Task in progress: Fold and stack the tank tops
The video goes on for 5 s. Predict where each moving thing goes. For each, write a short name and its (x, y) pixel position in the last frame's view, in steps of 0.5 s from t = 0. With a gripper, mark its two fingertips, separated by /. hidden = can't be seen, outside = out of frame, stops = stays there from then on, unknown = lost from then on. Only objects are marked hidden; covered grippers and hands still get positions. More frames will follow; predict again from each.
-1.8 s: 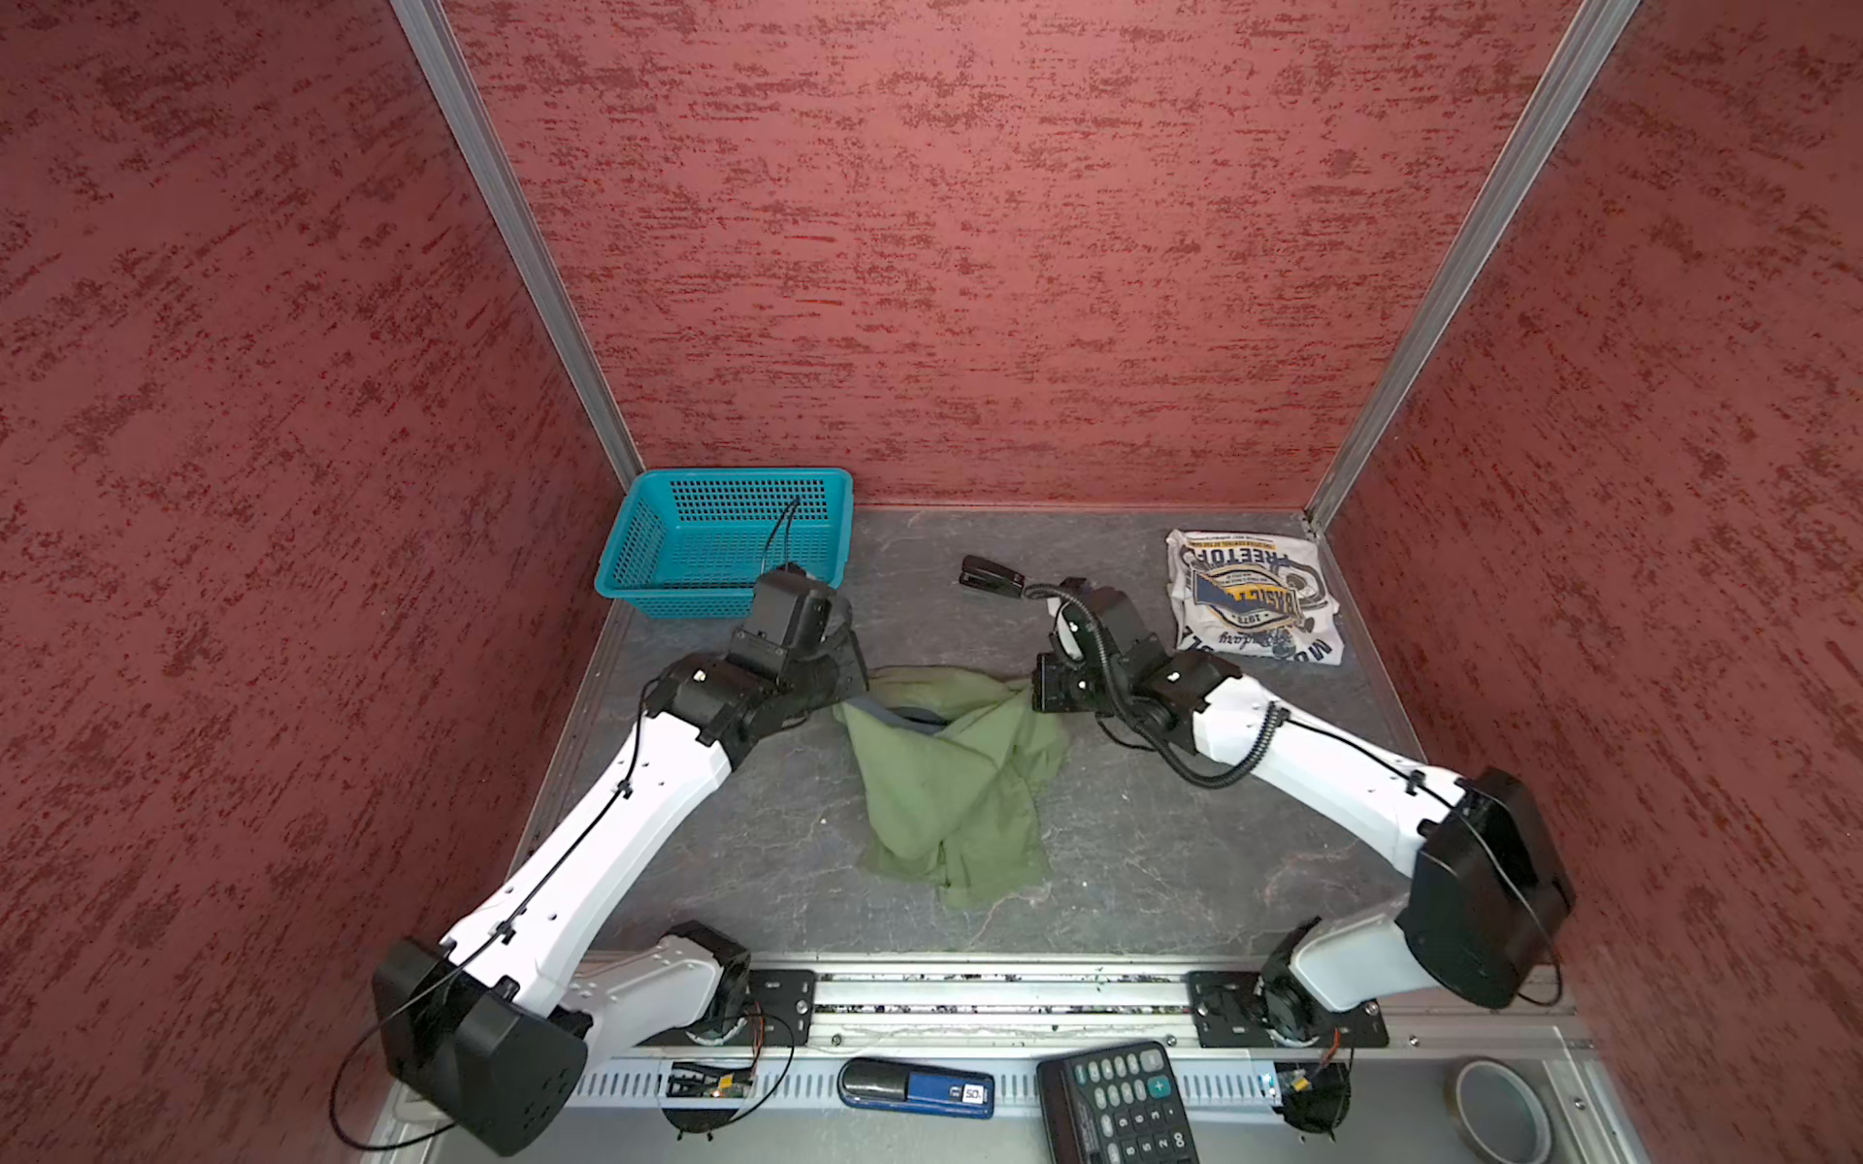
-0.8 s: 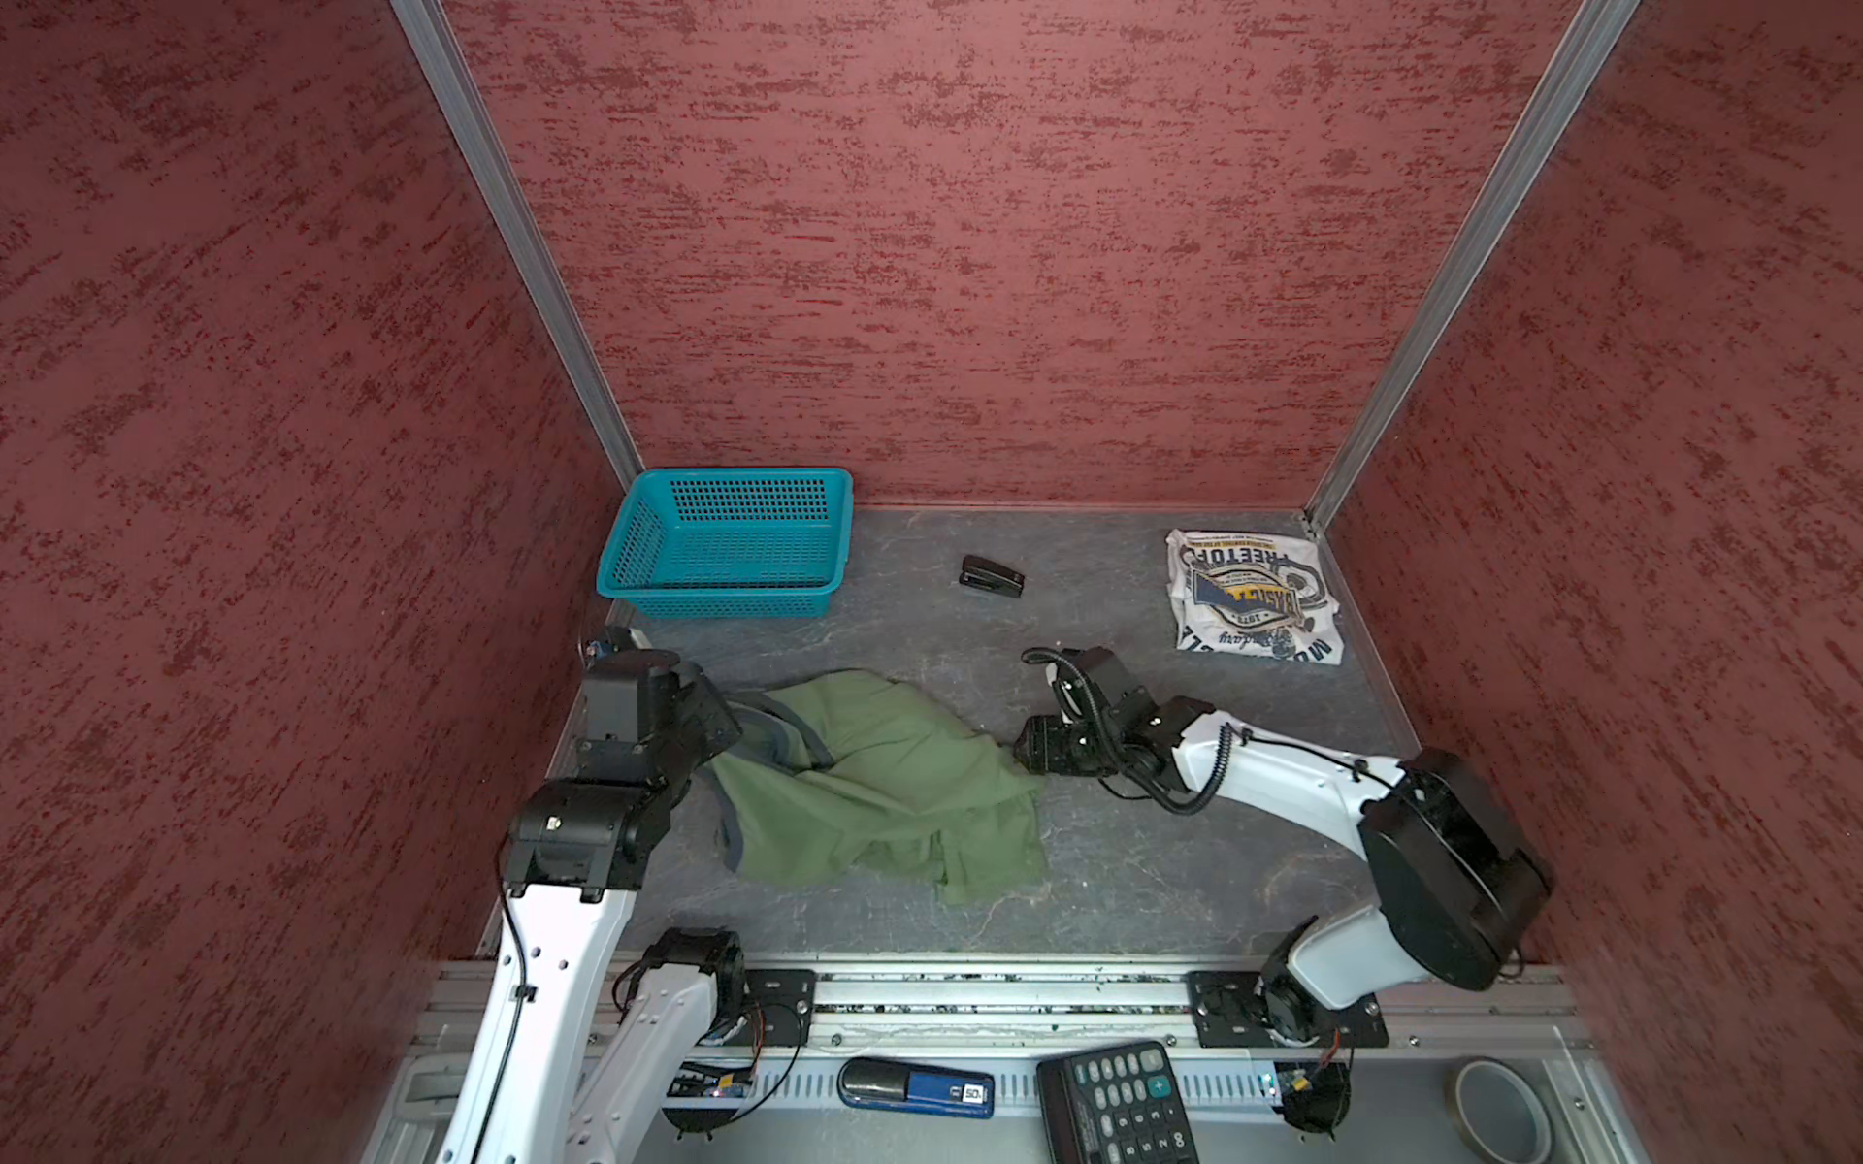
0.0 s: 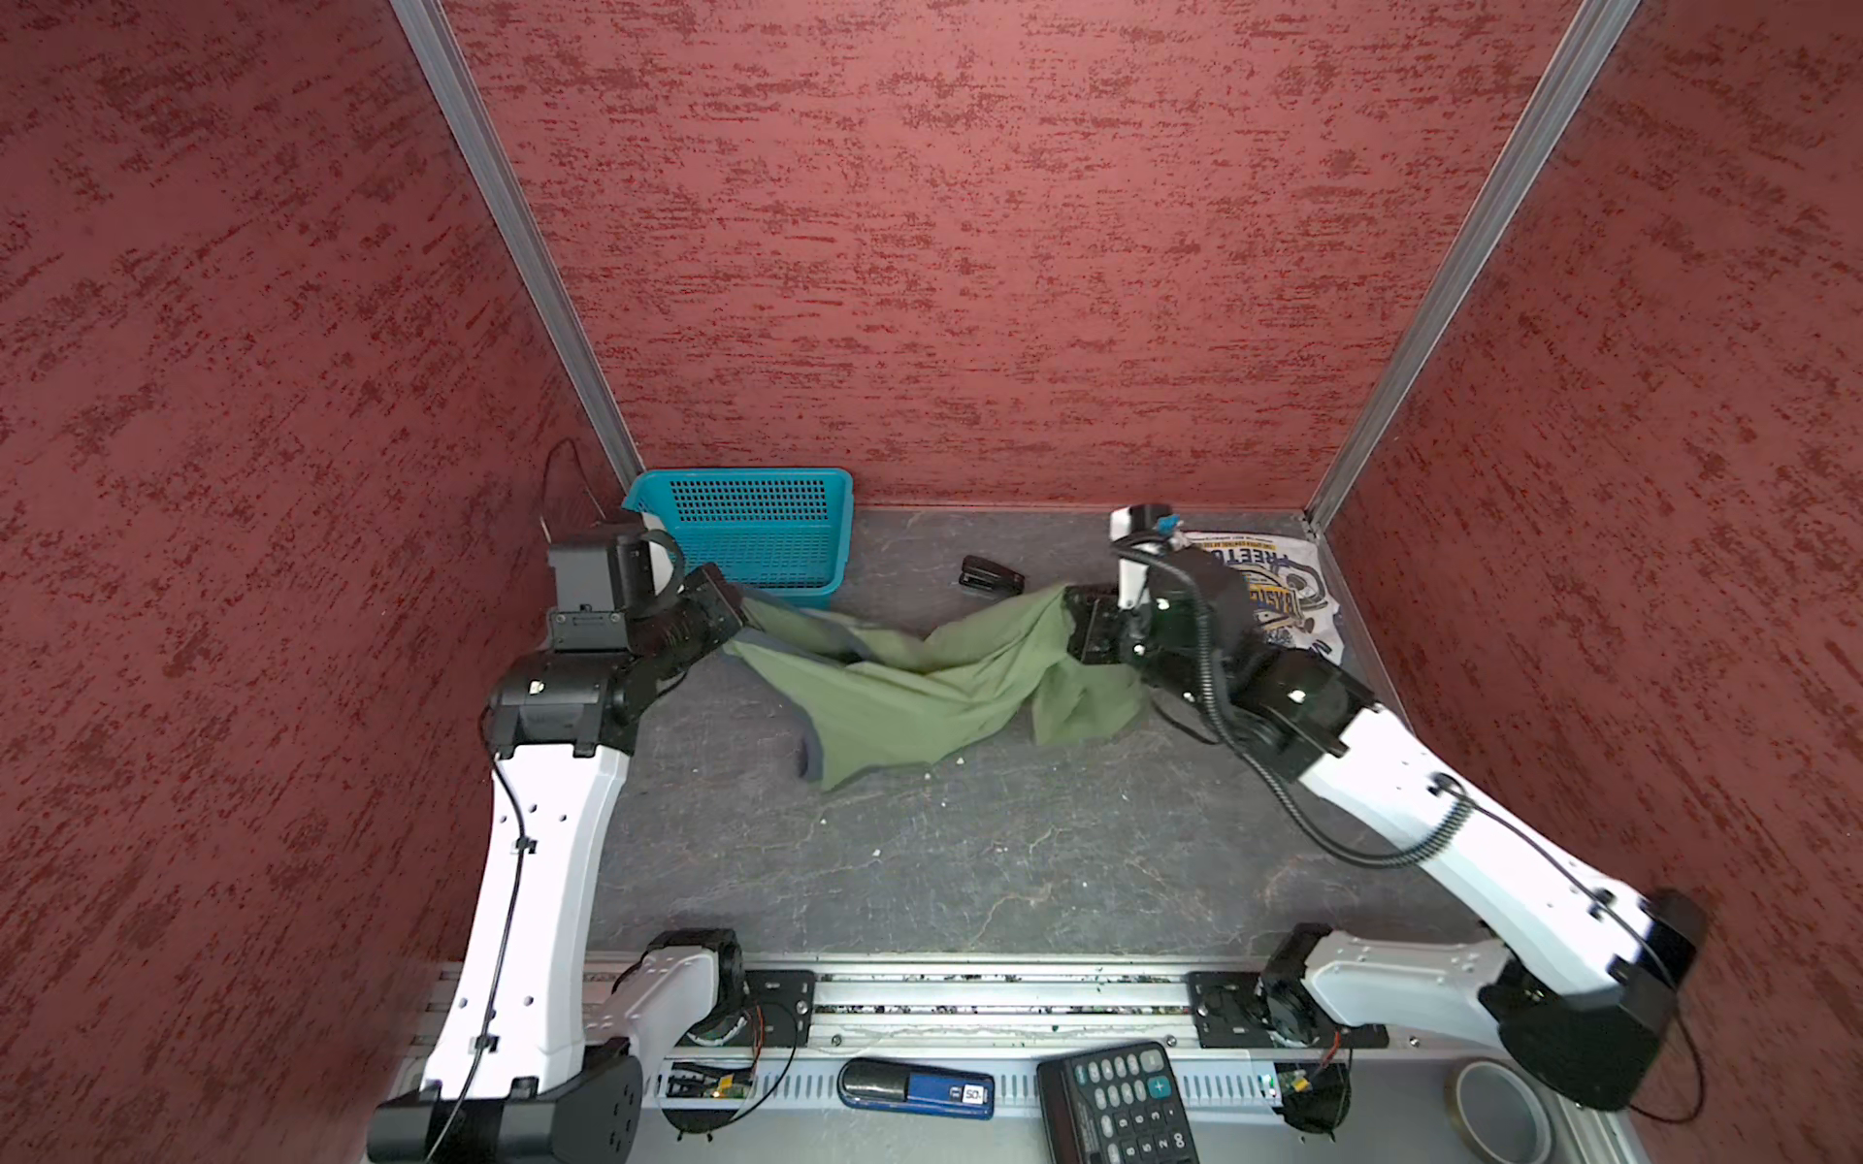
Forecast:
green tank top: (931, 684) (978, 681) (972, 725) (979, 725) (984, 725) (986, 725) (989, 725) (990, 725) (994, 718) (999, 717) (1004, 738)
robot's left gripper: (734, 596)/(736, 595) (749, 709)/(752, 707) (725, 758)/(767, 718) (853, 736)/(893, 717) (882, 718)/(908, 705) (894, 703)/(896, 702) (889, 706)/(891, 705) (887, 708)/(890, 707) (873, 693)/(876, 692) (847, 670)/(851, 669) (868, 751)/(888, 746)
robot's right gripper: (1069, 593)/(1069, 593) (1075, 723)/(1089, 722) (1097, 744)/(1151, 752) (1117, 718)/(1167, 735) (1104, 723)/(1152, 739) (1112, 639)/(1160, 656) (1112, 607)/(1148, 617) (1112, 618)/(1121, 620) (1145, 586)/(1145, 586) (1217, 564)/(1217, 564) (1209, 645)/(1209, 645)

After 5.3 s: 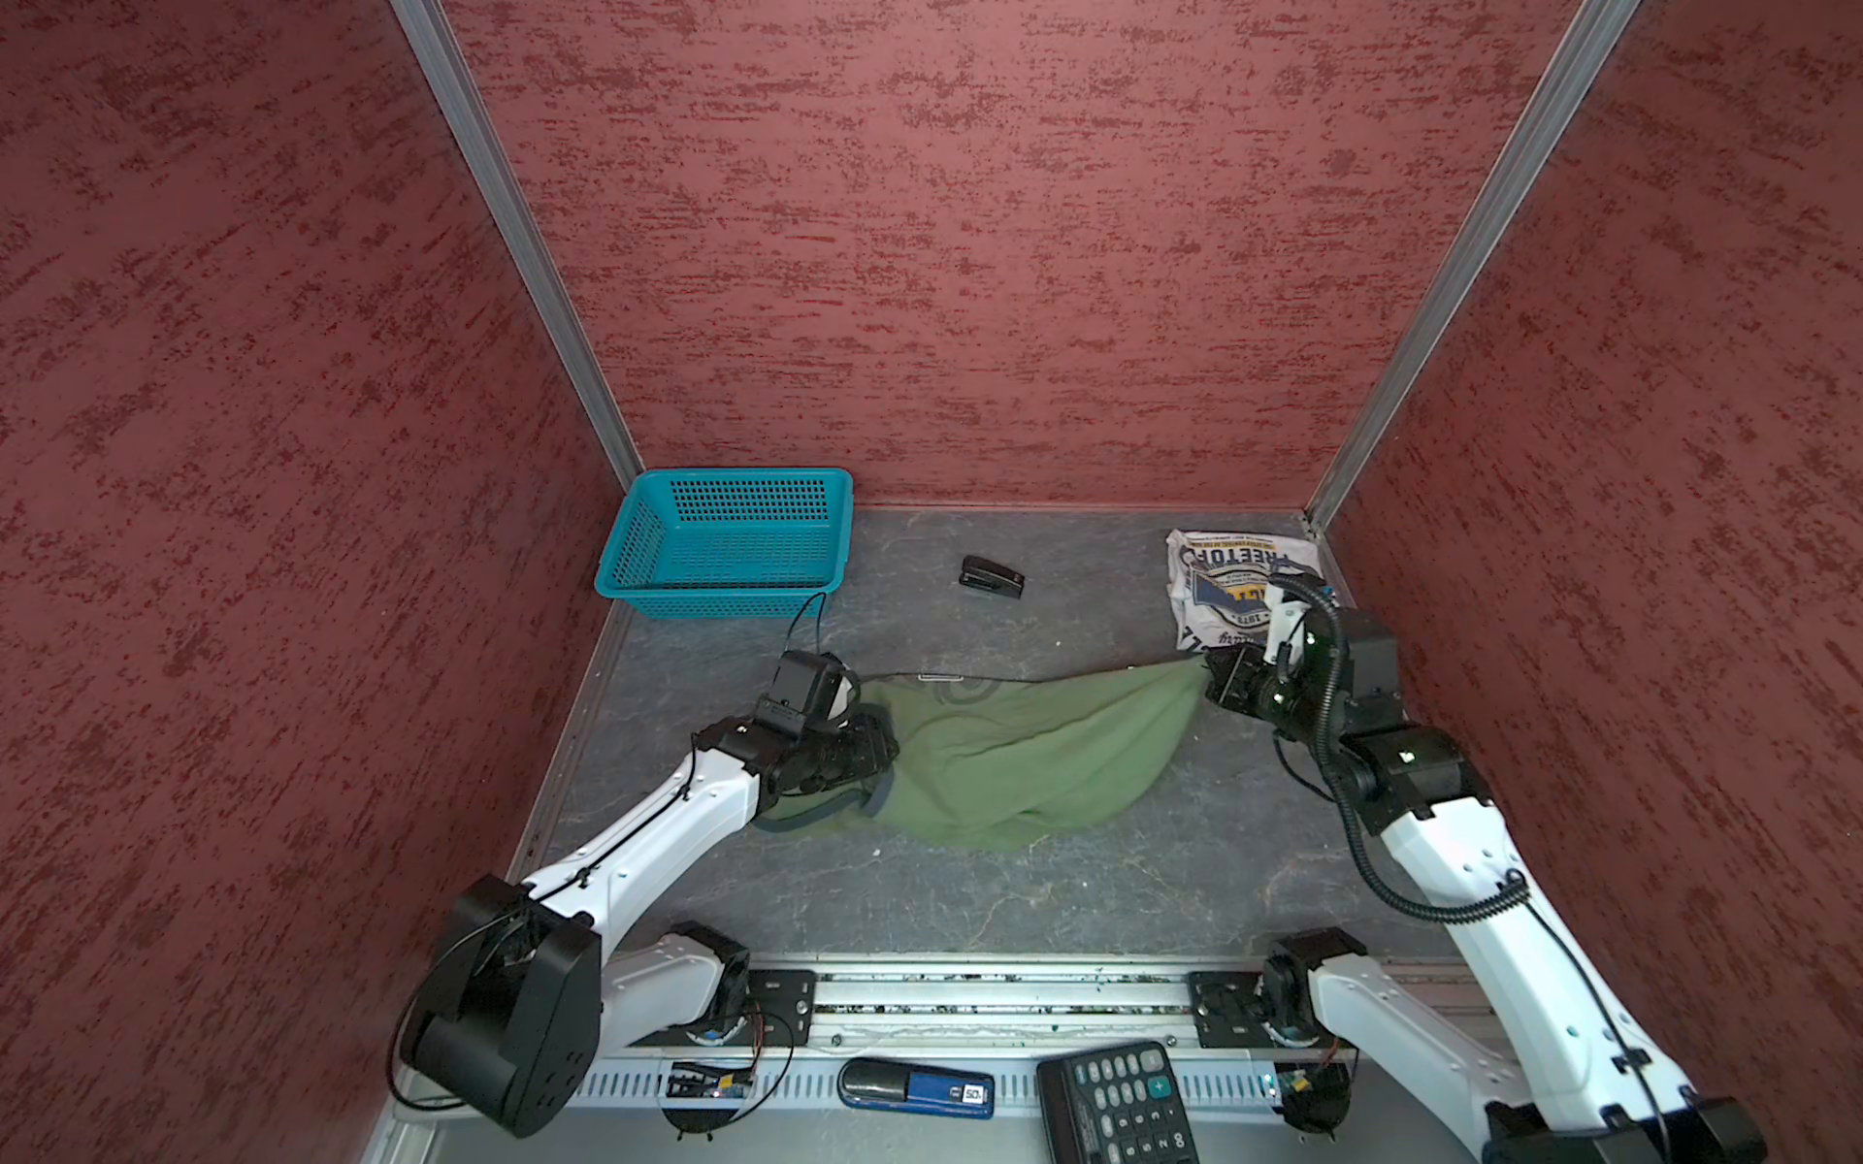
green tank top: (1007, 751) (1010, 751) (1013, 751) (1002, 738) (991, 726) (961, 736) (902, 780) (885, 789) (880, 789) (902, 775) (944, 774)
robot's left gripper: (867, 760)/(898, 750) (890, 770)/(906, 766) (896, 762)/(910, 760) (904, 759)/(909, 758) (855, 668)/(859, 668) (839, 612)/(843, 612) (820, 700)/(824, 700) (807, 715)/(811, 714) (803, 717)/(807, 716) (801, 715)/(805, 714) (772, 646)/(776, 645)
robot's right gripper: (1209, 654)/(1209, 654) (1209, 654)/(1209, 654) (1208, 655)/(1208, 655) (1210, 655)/(1210, 655) (1292, 600)/(1292, 600) (1358, 545)/(1358, 545) (1095, 757)/(1115, 762) (979, 791)/(1003, 798) (956, 790)/(966, 793) (981, 757)/(981, 757) (1203, 611)/(1204, 611)

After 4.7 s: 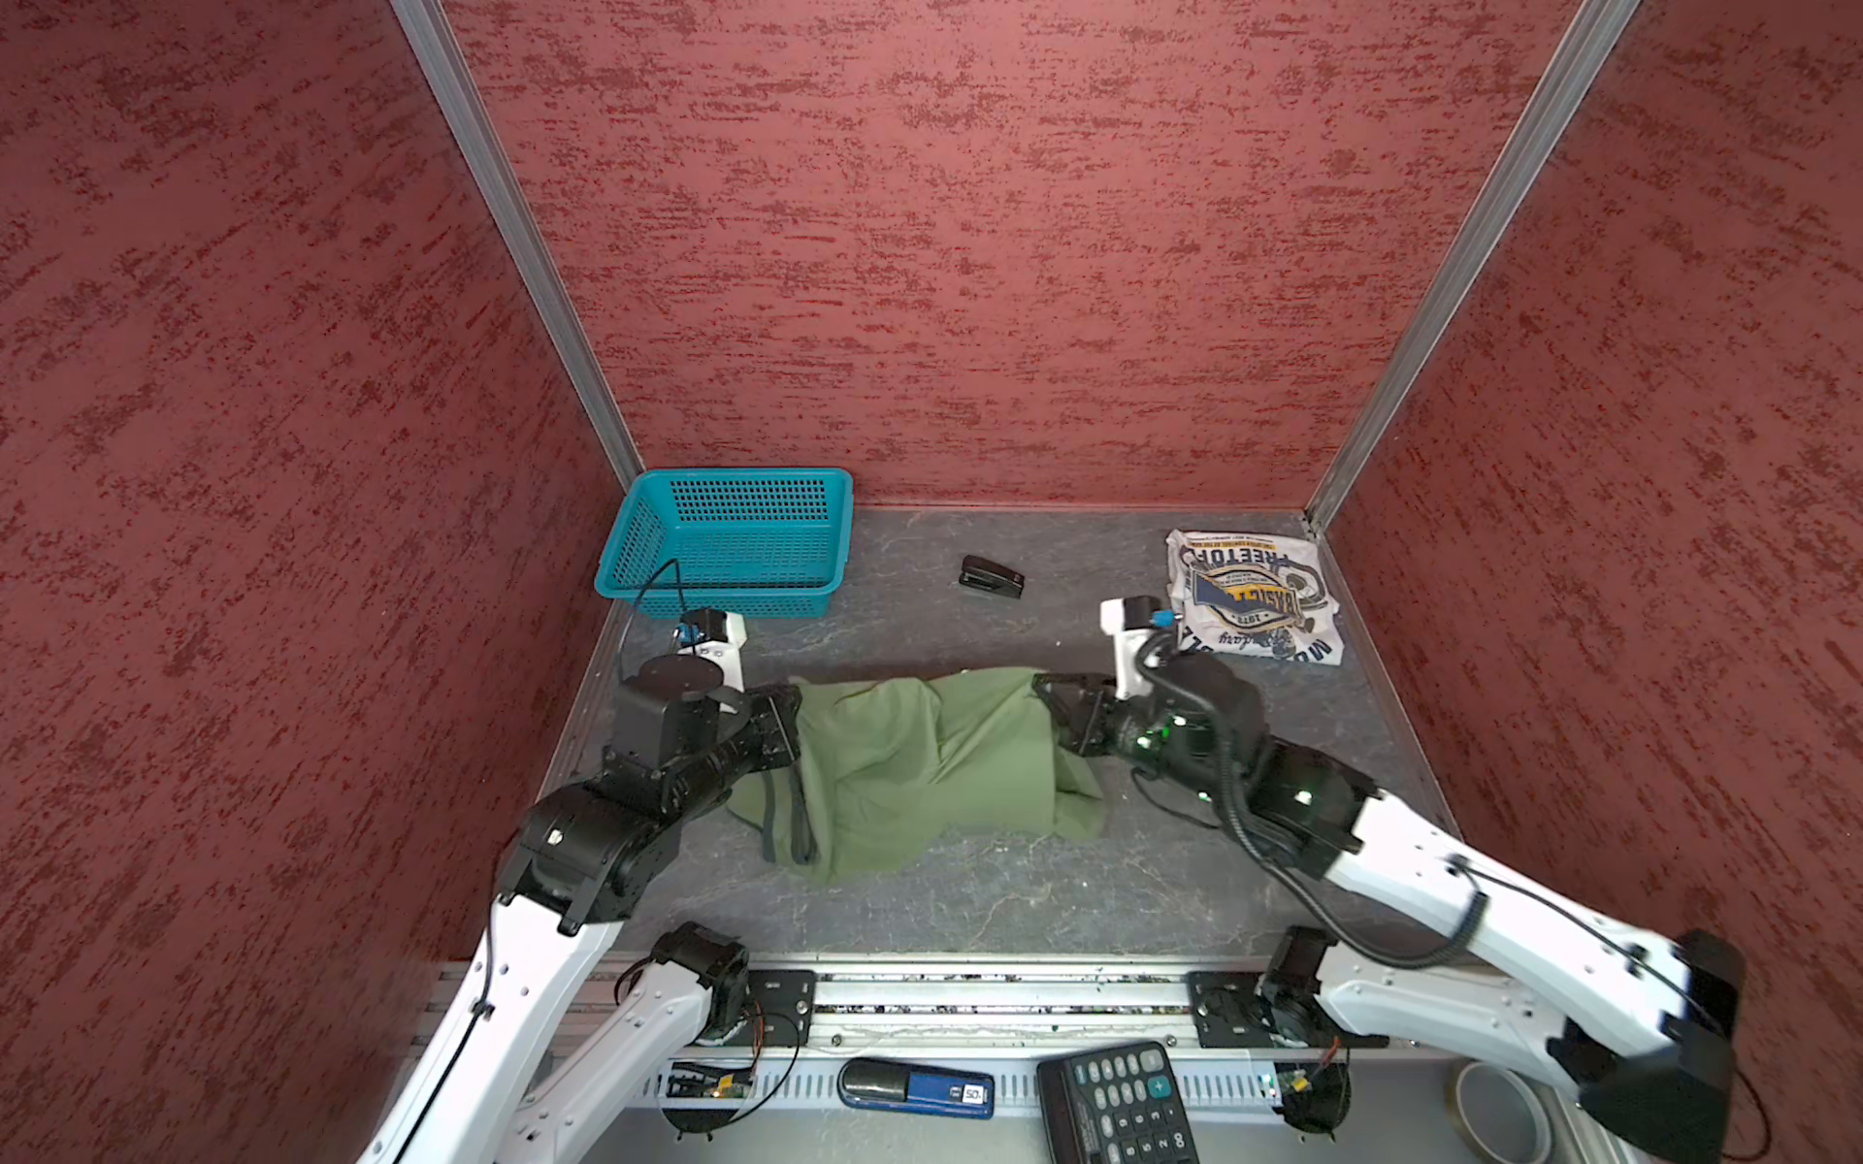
green tank top: (917, 765) (962, 780) (977, 799) (958, 815) (958, 815) (958, 815) (958, 815) (960, 808) (986, 741) (1002, 739) (1009, 786)
robot's left gripper: (795, 695)/(799, 694) (766, 636)/(770, 636) (833, 706)/(836, 705) (835, 715)/(838, 714) (833, 715)/(837, 714) (832, 716)/(836, 715) (833, 715)/(836, 714) (823, 710)/(827, 709) (753, 638)/(757, 637) (728, 633)/(731, 635) (831, 600)/(835, 599)
robot's right gripper: (1035, 681)/(1036, 681) (1275, 606)/(1275, 606) (1123, 753)/(1124, 753) (1080, 779)/(1099, 783) (1086, 779)/(1112, 785) (1079, 793)/(1098, 797) (1065, 797)/(1086, 800) (1086, 761)/(1087, 761) (1234, 652)/(1234, 652) (1335, 603)/(1335, 603) (1249, 589)/(1250, 589)

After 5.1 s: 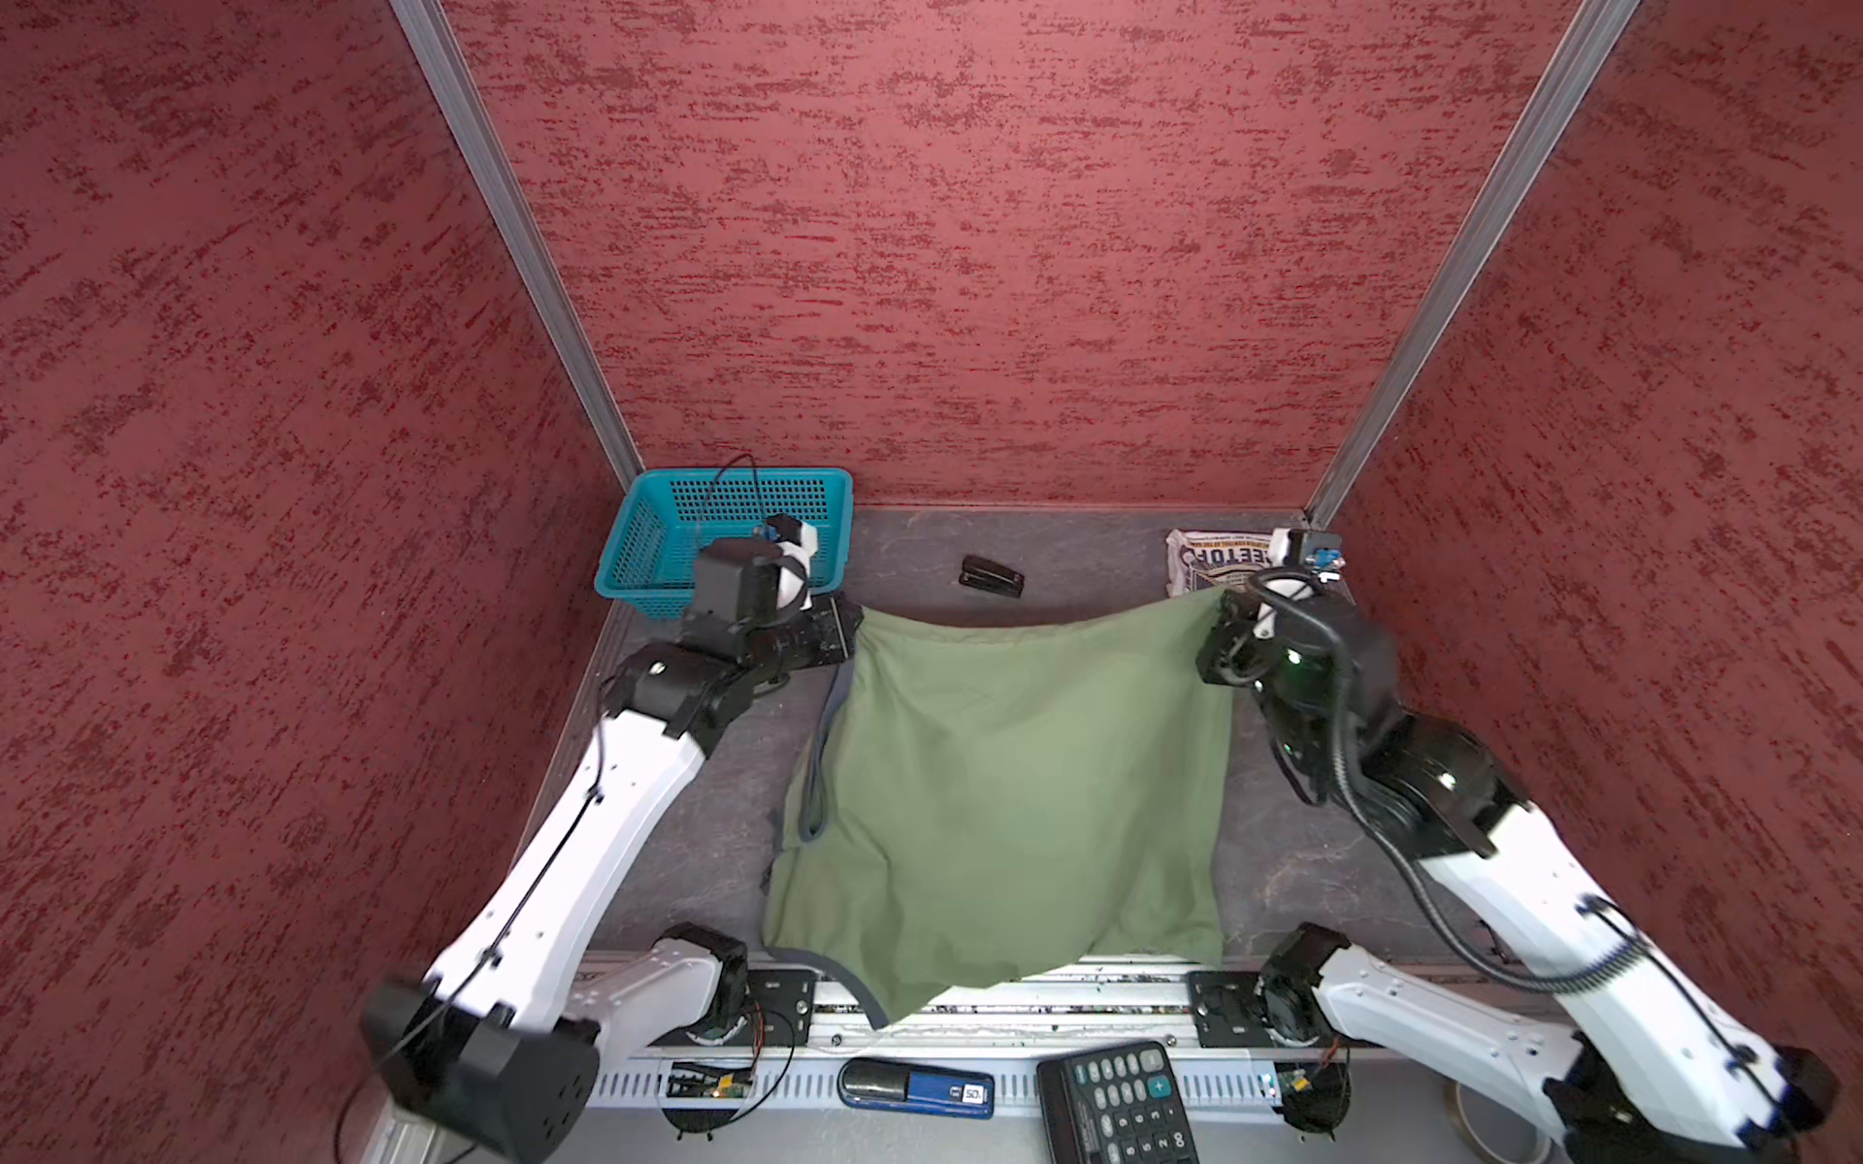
robot's left gripper: (856, 614)/(860, 613) (861, 653)/(906, 642) (860, 775)/(909, 793) (854, 771)/(871, 779) (791, 660)/(794, 660) (734, 668)/(769, 655) (863, 680)/(900, 680) (935, 636)/(962, 636) (949, 621)/(950, 621) (928, 601)/(929, 600) (900, 613)/(952, 605)
robot's right gripper: (1230, 596)/(1231, 596) (1221, 632)/(1222, 632) (1223, 628)/(1223, 628) (1225, 630)/(1225, 631) (1222, 630)/(1223, 631) (1221, 624)/(1221, 625) (1221, 628)/(1221, 628) (1221, 627)/(1222, 627) (1222, 623)/(1223, 623) (1221, 607)/(1221, 607) (1216, 593)/(1268, 623)

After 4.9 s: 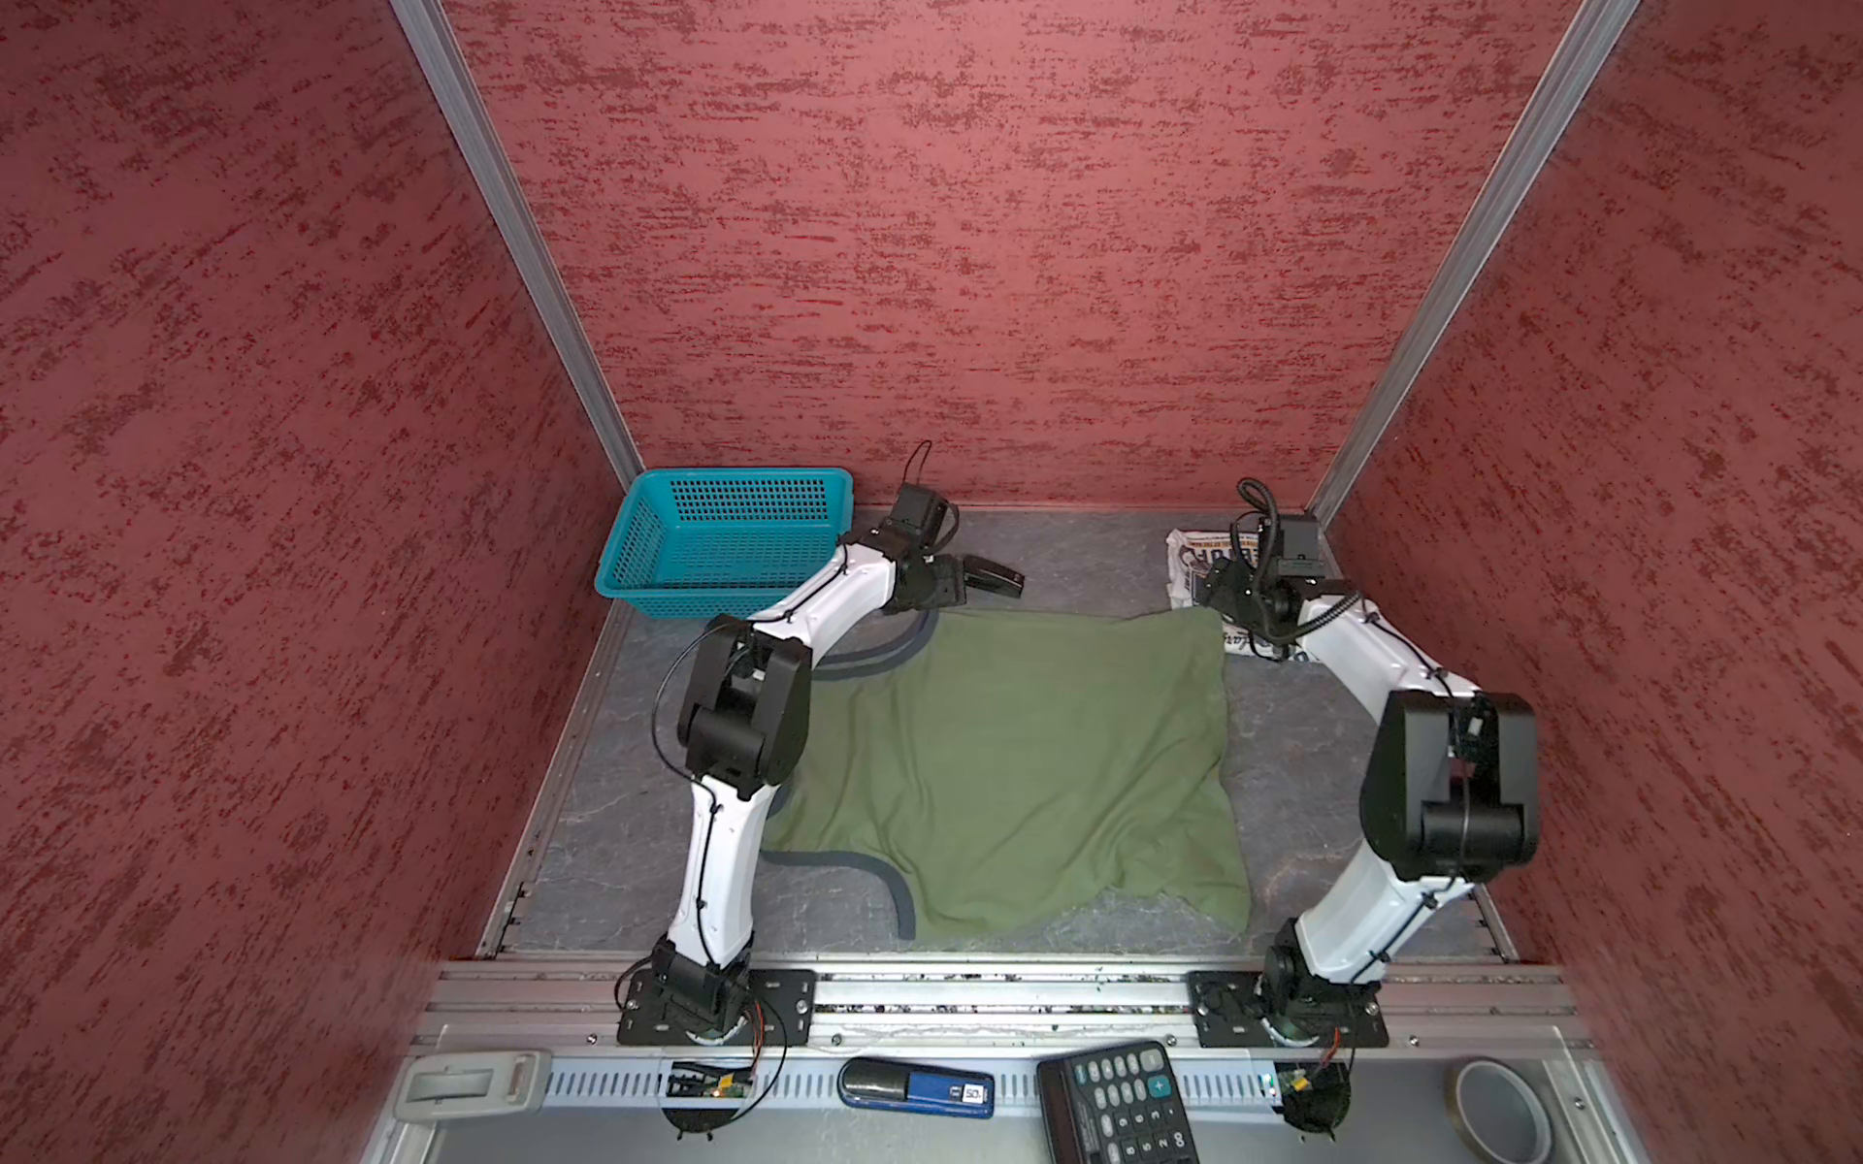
robot's left gripper: (912, 597)/(959, 590) (760, 773)/(814, 746) (735, 868)/(767, 840) (775, 821)/(778, 818) (730, 802)/(732, 801) (723, 812)/(725, 810) (694, 802)/(696, 798) (757, 797)/(811, 758) (829, 911)/(873, 899) (843, 907)/(872, 898) (855, 907)/(858, 906)
robot's right gripper: (1211, 586)/(1260, 614) (1170, 663)/(1223, 689) (1123, 701)/(1176, 722) (1133, 730)/(1188, 754) (1166, 761)/(1228, 796) (1191, 848)/(1244, 884) (1206, 865)/(1222, 875) (1190, 807)/(1233, 836) (1177, 853)/(1221, 879) (1168, 882)/(1213, 904) (1176, 876)/(1221, 896)

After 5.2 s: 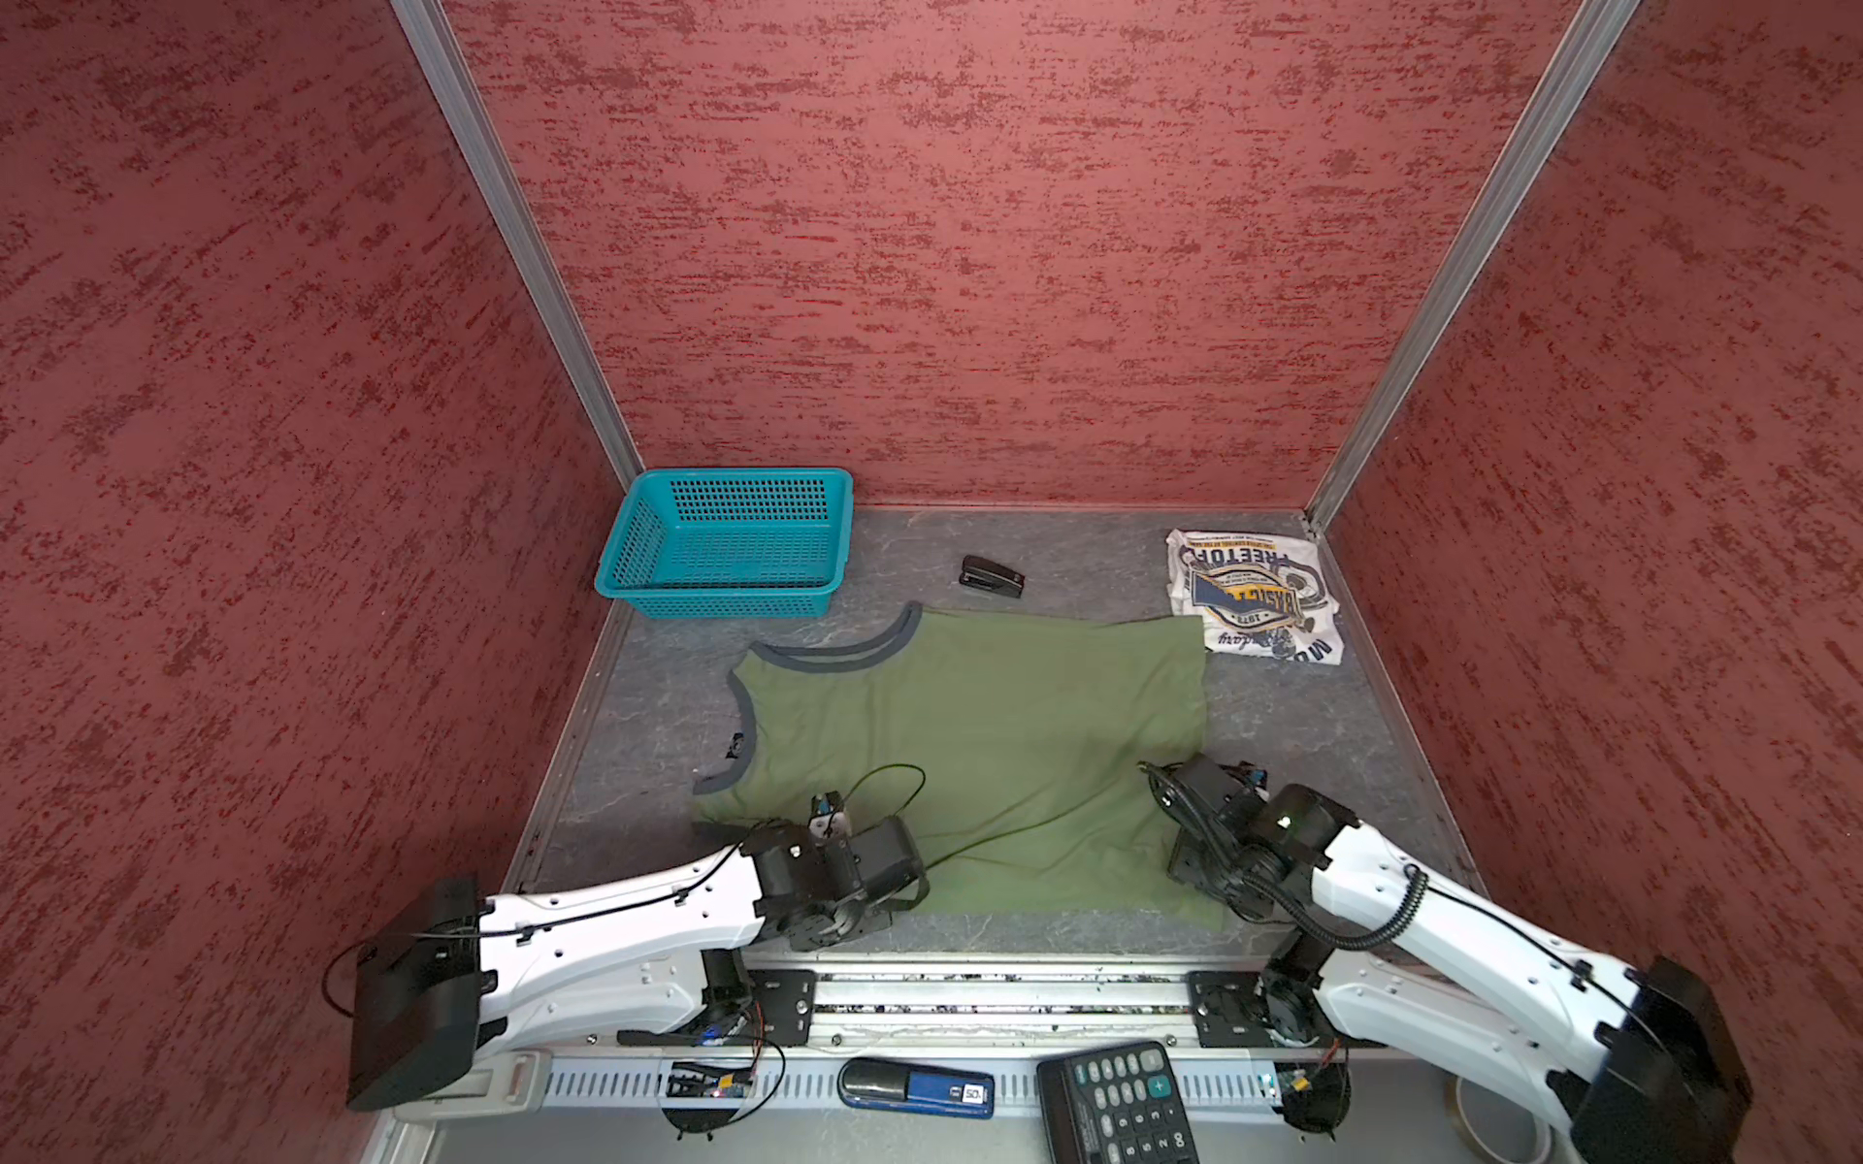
robot's left gripper: (857, 916)/(860, 915) (837, 874)/(884, 859) (834, 807)/(879, 784) (818, 795)/(861, 765) (890, 657)/(942, 641) (902, 609)/(942, 599) (918, 608)/(930, 605) (914, 603)/(915, 602) (916, 595)/(917, 595) (908, 599)/(909, 598) (908, 648)/(909, 648)
robot's right gripper: (1180, 865)/(1226, 885) (1124, 852)/(1179, 874) (1134, 873)/(1194, 905) (1166, 883)/(1233, 921) (1169, 681)/(1226, 709) (1189, 621)/(1233, 645) (1184, 614)/(1221, 634) (1182, 605)/(1212, 622) (1189, 617)/(1196, 620) (1207, 615)/(1207, 616) (1216, 655)/(1216, 655)

